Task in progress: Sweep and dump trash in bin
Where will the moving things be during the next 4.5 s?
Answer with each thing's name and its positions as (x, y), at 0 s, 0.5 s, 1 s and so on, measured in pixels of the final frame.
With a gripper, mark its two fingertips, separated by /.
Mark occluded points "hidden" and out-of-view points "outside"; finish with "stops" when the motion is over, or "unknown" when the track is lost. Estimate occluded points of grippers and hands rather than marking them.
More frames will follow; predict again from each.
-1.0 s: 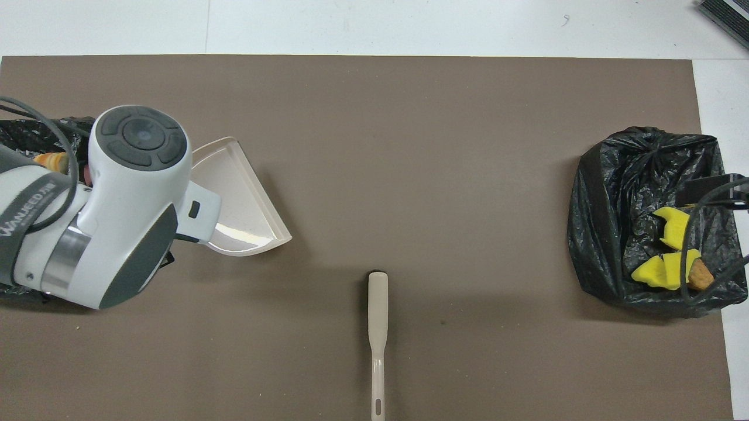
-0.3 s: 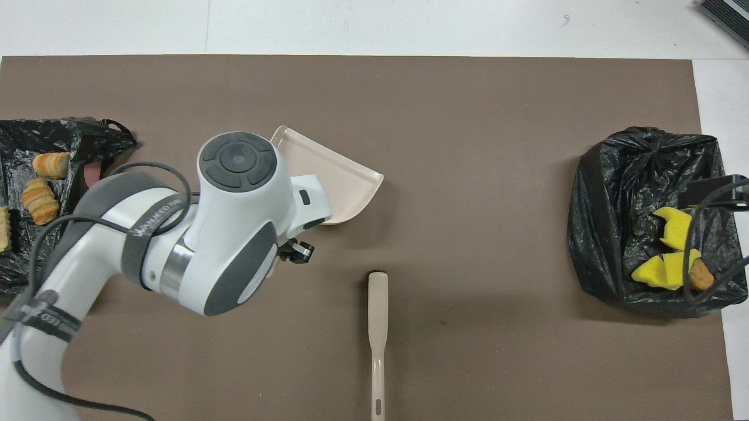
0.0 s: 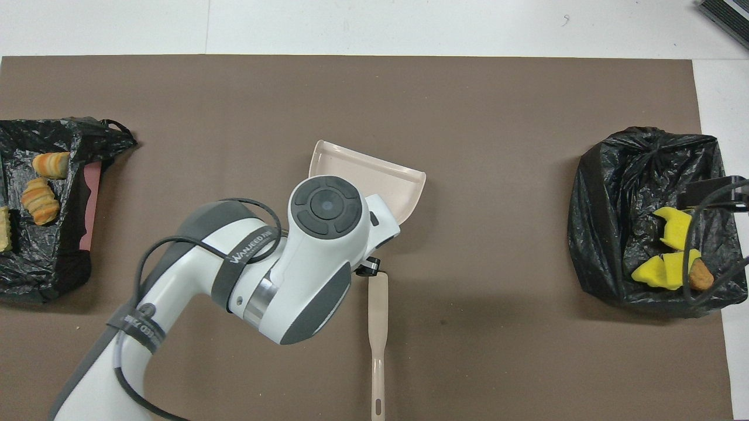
beige dustpan: (359, 203) (388, 212) stops
robot's left gripper: (365, 269)/(349, 266) (391, 268)/(370, 265) (357, 222)/(312, 224) (265, 174)/(219, 179) (181, 157)/(133, 156) (106, 173)/(55, 173) (77, 193)/(18, 195) (58, 213)/outside (61, 231)/outside (61, 234)/outside

